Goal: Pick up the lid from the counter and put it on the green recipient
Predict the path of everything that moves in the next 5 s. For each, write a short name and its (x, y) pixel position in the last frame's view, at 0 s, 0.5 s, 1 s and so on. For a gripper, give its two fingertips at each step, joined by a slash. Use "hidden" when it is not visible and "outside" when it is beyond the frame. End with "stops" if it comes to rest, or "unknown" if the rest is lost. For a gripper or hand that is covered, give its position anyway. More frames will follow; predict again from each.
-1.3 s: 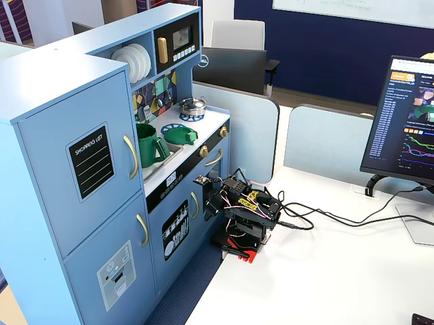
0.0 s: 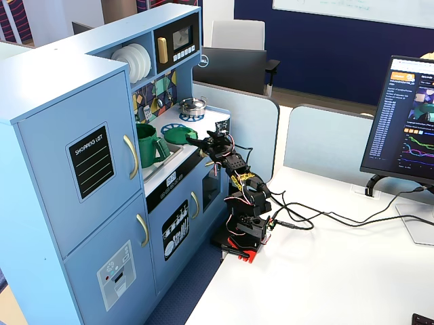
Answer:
green lid with handle: (180, 135) (180, 135) (180, 135) (176, 127) (163, 117) (151, 121) (147, 125) (145, 127) stops
black robot gripper: (186, 139)/(207, 131) (184, 137)/(203, 131) (183, 137)/(194, 134) (180, 128)/(187, 127) (170, 118)/(176, 116) (157, 122)/(162, 119) (150, 125)/(156, 122) (146, 128)/(152, 124) (143, 129)/(152, 122) (154, 129)/(166, 118) (181, 174)/(195, 163)

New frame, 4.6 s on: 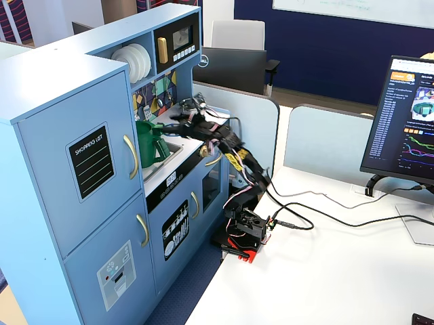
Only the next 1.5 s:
black robot gripper: (157, 129)/(170, 118) (187, 186)/(201, 175) (205, 219)/(207, 217) (205, 219)/(207, 217)

